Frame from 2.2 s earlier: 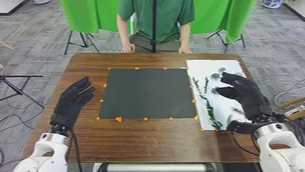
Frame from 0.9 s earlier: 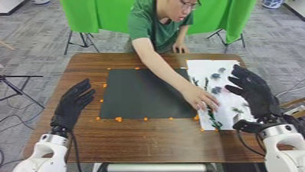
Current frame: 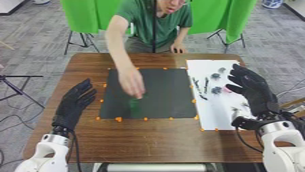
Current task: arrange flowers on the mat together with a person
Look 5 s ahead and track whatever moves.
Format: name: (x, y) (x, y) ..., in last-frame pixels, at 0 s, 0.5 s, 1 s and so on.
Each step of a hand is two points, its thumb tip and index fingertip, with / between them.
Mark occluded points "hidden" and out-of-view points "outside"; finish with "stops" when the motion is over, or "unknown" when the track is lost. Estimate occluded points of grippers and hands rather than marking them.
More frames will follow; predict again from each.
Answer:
green leafy sprig: (136, 103) (123, 104) (117, 105) stops
right black-gloved robot hand: (226, 86)/(228, 77) (227, 87)/(228, 79) (226, 85)/(226, 78) (233, 80)/(235, 76) (244, 82)/(254, 79) (252, 94)/(273, 90) (253, 103)/(272, 98) (250, 110)/(266, 104) (249, 114)/(263, 107) (250, 114)/(261, 108) (252, 113)/(260, 109)
human hand on the left: (144, 93)/(140, 98) (129, 97)/(124, 103) (123, 82)/(117, 85) (130, 58)/(128, 63) (135, 44)/(136, 51) stops

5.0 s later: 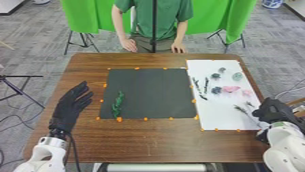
thin branched stem with buds: (252, 113) (252, 113) (246, 106) (236, 94) (207, 85) (171, 87) (159, 96) (153, 101) (146, 103) (144, 103) (142, 104)
left black-gloved robot hand: (91, 100)/(92, 93) (91, 100)/(92, 94) (91, 101)/(92, 94) (91, 102)/(92, 95) (91, 103)/(93, 96) (93, 103)/(95, 96) (96, 103)/(98, 96) (99, 103)/(101, 96) (103, 103)/(104, 96) stops
right black-gloved robot hand: (252, 113)/(260, 109) (250, 114)/(261, 109) (244, 108)/(254, 103) (234, 97)/(242, 91) (207, 88)/(211, 81) (171, 90)/(173, 82) (157, 98)/(158, 91) (149, 102)/(149, 95) (142, 103)/(141, 97) (139, 104)/(138, 97) (139, 99)/(137, 92)

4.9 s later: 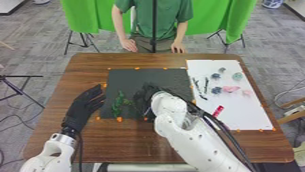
dark forked sprig: (201, 88) hidden hidden (201, 88) (201, 88) (201, 88) (194, 91) (176, 98) (171, 104) stops
left black-gloved robot hand: (103, 103)/(105, 96) (100, 103)/(101, 97) (93, 103)/(94, 96) (84, 103)/(84, 95) (87, 102)/(87, 95) (90, 102)/(90, 95) (92, 102)/(93, 95) (94, 103)/(94, 96) stops
right black-gloved robot hand: (135, 105)/(133, 97) (152, 76)/(153, 72) (182, 66)/(184, 62) (222, 69)/(222, 61) (220, 79)/(220, 72) (221, 82)/(221, 75) (219, 83)/(218, 76) (219, 83)/(218, 77) (218, 84)/(218, 77) (216, 84)/(216, 76) (215, 84)/(213, 77)
human hand on the left: (135, 44)/(137, 51) (135, 44)/(137, 51) (136, 44)/(136, 51) (136, 45)/(136, 52) (143, 53)/(143, 59) (175, 75)/(172, 81) (195, 91)/(192, 94) (178, 96)/(174, 100) (172, 101)/(168, 106) (173, 100)/(165, 103) (126, 23)/(122, 27)

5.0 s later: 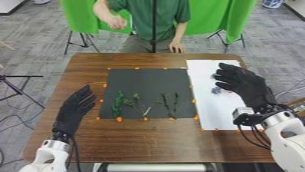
blue flower: (216, 90) (216, 90) (216, 90) (216, 90) (216, 91) (195, 88) (169, 84) (153, 81) hidden hidden hidden
left black-gloved robot hand: (95, 103)/(96, 97) (96, 103)/(97, 97) (97, 104)/(98, 98) (97, 105)/(99, 98) (97, 105)/(99, 98) (93, 106)/(95, 99) (88, 108)/(89, 100) (85, 106)/(86, 98) (84, 98)/(86, 91) (86, 96)/(88, 88) (87, 95)/(89, 88)
right black-gloved robot hand: (215, 84)/(213, 77) (211, 80)/(208, 72) (216, 88)/(212, 75) (222, 95)/(217, 81) (219, 98)/(215, 89) (197, 94)/(193, 86) (171, 89)/(166, 81) (144, 90)/(138, 82) (116, 99)/(109, 92) (109, 103)/(102, 96) (111, 95)/(104, 85)
human hand on the left: (126, 23)/(122, 27) (135, 48)/(132, 52) stops

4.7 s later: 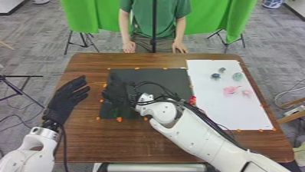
left black-gloved robot hand: (88, 95)/(90, 88) (87, 96)/(89, 89) (87, 97)/(89, 90) (87, 98)/(88, 91) (87, 100)/(88, 93) (88, 101)/(88, 94) (88, 101)/(88, 94) (90, 102)/(90, 94) (93, 101)/(93, 94) (95, 101)/(95, 94) (97, 101)/(97, 94)
right black-gloved robot hand: (109, 104)/(102, 96) (112, 89)/(106, 78) (115, 74)/(109, 61) (117, 59)/(112, 43) (191, 58)/(188, 49) (229, 74)/(227, 68) (233, 89)/(233, 82) (231, 92)/(231, 86) (230, 93)/(230, 87) (228, 93)/(228, 87) (227, 92)/(226, 86)
human hand on the left: (135, 48)/(132, 52) (135, 48)/(132, 52) (135, 48)/(132, 52) (135, 48)/(132, 52) (136, 47)/(134, 52) (137, 47)/(134, 52) (138, 47)/(136, 52) (156, 57)/(153, 62) (184, 73)/(180, 78) (208, 82)/(205, 86) (221, 88)/(219, 93)

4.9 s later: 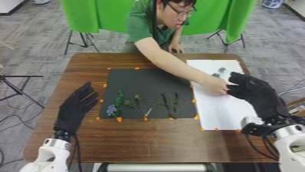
right black-gloved robot hand: (227, 92)/(226, 86) (223, 92)/(222, 86) (219, 91)/(218, 85) (215, 91)/(214, 85) (215, 91)/(214, 86) (221, 85)/(221, 77) (235, 79)/(236, 68) (247, 89)/(251, 75) (248, 89)/(253, 75) (248, 96)/(251, 84) (247, 97)/(249, 87)
human hand on the left: (228, 89)/(226, 93) (193, 85)/(189, 90) (157, 81)/(152, 87) (121, 76)/(116, 85) (130, 58)/(126, 64) (136, 47)/(132, 52) stops

